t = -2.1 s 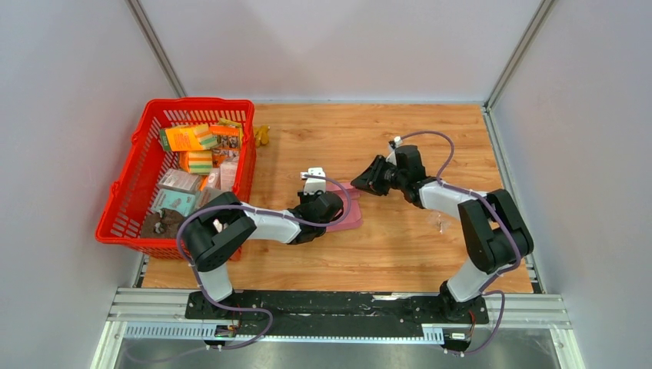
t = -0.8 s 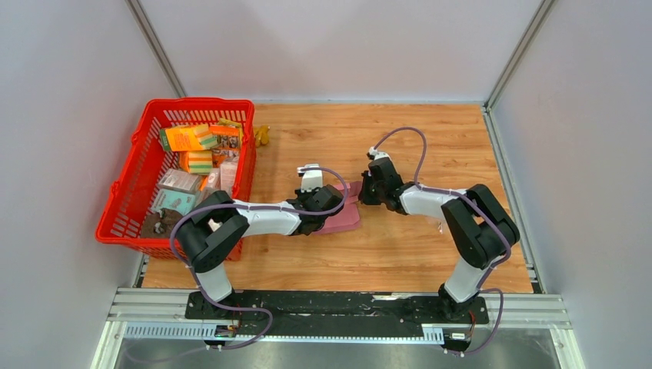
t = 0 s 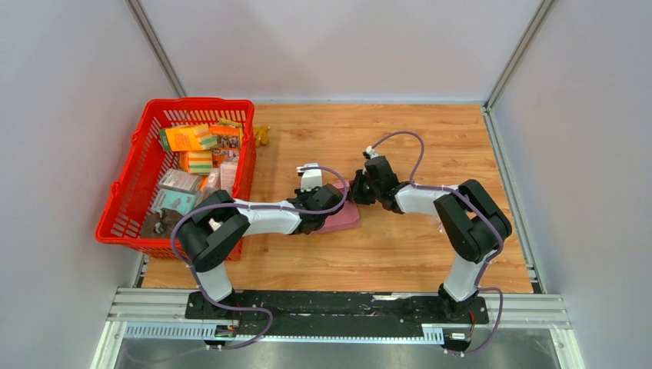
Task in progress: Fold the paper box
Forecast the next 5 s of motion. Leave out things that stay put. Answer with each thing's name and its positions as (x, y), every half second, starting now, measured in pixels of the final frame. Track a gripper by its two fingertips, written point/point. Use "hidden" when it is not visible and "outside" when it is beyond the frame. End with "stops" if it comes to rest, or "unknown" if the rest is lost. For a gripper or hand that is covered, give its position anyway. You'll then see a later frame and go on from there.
robot's right gripper: (346, 197)/(346, 197) (363, 196)/(365, 197) (379, 182)/(380, 182) (357, 193)/(357, 193) (357, 195)/(360, 194) (360, 208)/(366, 208) (355, 205)/(366, 204) (353, 200)/(364, 198) (353, 202)/(355, 201) (350, 203)/(355, 202) (354, 198)/(361, 197)

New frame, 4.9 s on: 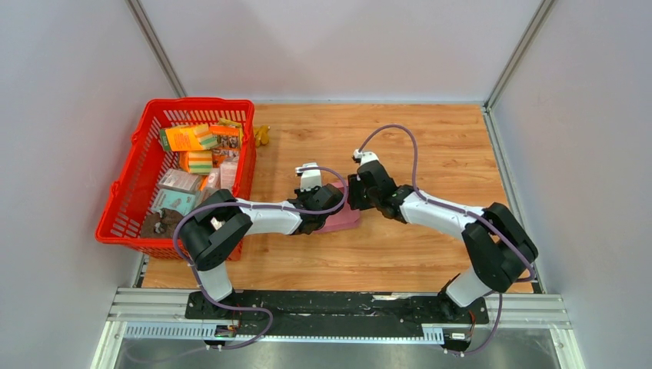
robot's left gripper: (311, 198)/(311, 198) (311, 198)/(311, 198) (310, 198)/(310, 198) (311, 197)/(311, 197) (310, 197)/(310, 197) (309, 195)/(309, 195) (309, 196)/(309, 196) (308, 198)/(310, 197) (300, 212)/(318, 210) (316, 222)/(329, 229) (332, 226)/(342, 240)
robot's right gripper: (349, 200)/(357, 198) (364, 194)/(371, 193) (346, 195)/(352, 192) (345, 188)/(351, 185) (346, 182)/(346, 182) (344, 179)/(344, 179) (348, 194)/(358, 192) (354, 197)/(373, 198) (350, 214)/(367, 217) (349, 215)/(357, 218) (356, 220)/(356, 220)

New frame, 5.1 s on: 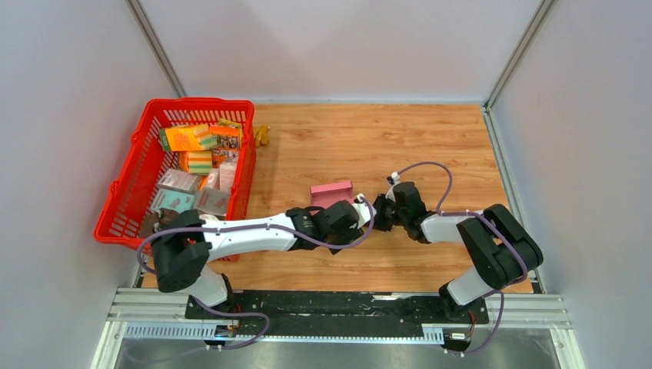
pink paper box: (332, 205) (330, 204) (333, 204) (332, 210) (320, 217) (330, 216) (328, 212) (333, 211) (337, 210) (343, 203) (347, 204)
robot's left gripper: (332, 225)/(342, 240) (338, 223)/(343, 236) (338, 222)/(338, 222) (341, 222)/(341, 222) (333, 205)/(333, 205) (332, 196)/(332, 196) (322, 194)/(328, 183) (322, 182)/(333, 179) (313, 179)/(319, 181) (307, 192)/(313, 194) (316, 192)/(323, 195)
robot's right gripper: (357, 221)/(357, 221) (356, 216)/(356, 216) (355, 217)/(356, 219) (394, 195)/(412, 205) (385, 207)/(406, 215) (343, 232)/(364, 223) (338, 217)/(362, 209) (342, 217)/(363, 212) (352, 207)/(375, 200) (358, 188)/(381, 180) (383, 183)/(413, 187)

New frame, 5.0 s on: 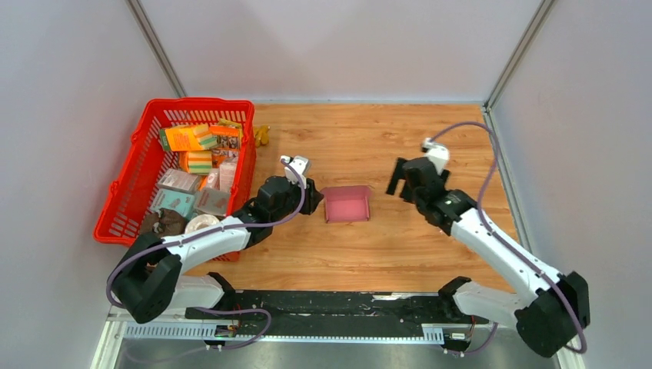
small clear plastic bag: (440, 222) (440, 222) (439, 222) (439, 221) (435, 221) (431, 223) (430, 223) (426, 222) (422, 222) (419, 222) hidden
robot's right gripper: (394, 183)/(422, 190) (436, 203)/(458, 221) (428, 215)/(449, 229) (430, 217)/(442, 225) (416, 218)/(427, 223) (414, 215)/(443, 223) (414, 219)/(441, 226) (416, 220)/(430, 224) (416, 221)/(424, 223) (413, 222)/(413, 223) (392, 214)/(392, 214)

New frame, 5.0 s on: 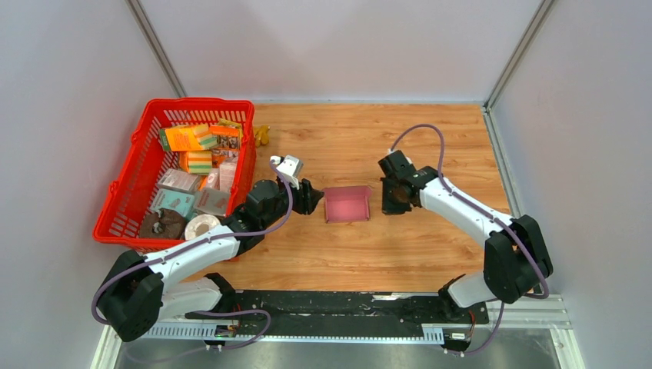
robot's left gripper: (311, 186)/(323, 191) (311, 186)/(322, 191) (311, 187)/(324, 193) (320, 191)/(335, 199) (319, 191)/(335, 199) (325, 188)/(338, 196) (328, 193)/(331, 195) (326, 186)/(326, 186) (328, 186)/(328, 186) (330, 188)/(330, 188) (329, 191)/(329, 191)
robot's right gripper: (387, 212)/(387, 212) (352, 199)/(352, 199) (350, 208)/(369, 204) (371, 189)/(391, 191) (370, 193)/(385, 190) (367, 188)/(377, 185) (367, 187)/(368, 187) (364, 188)/(364, 188) (367, 192)/(367, 192) (368, 196)/(368, 196) (367, 199)/(367, 199)

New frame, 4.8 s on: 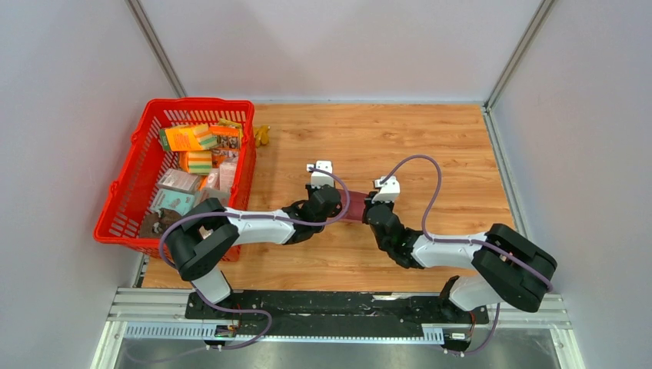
robot's left gripper: (329, 190)/(329, 190) (328, 193)/(328, 193) (328, 197)/(328, 197) (326, 198)/(326, 198) (327, 199)/(327, 199) (328, 200)/(328, 200) (329, 200)/(329, 200) (325, 207)/(330, 207) (321, 224)/(333, 226) (330, 207)/(335, 208) (347, 215)/(348, 215)
robot's right gripper: (367, 198)/(367, 198) (365, 201)/(365, 201) (364, 207)/(365, 207) (366, 219)/(388, 221) (366, 185)/(382, 201) (353, 193)/(361, 209) (356, 197)/(358, 202) (357, 202)/(358, 204) (359, 207)/(361, 211) (361, 212)/(364, 217) (359, 212)/(364, 217)

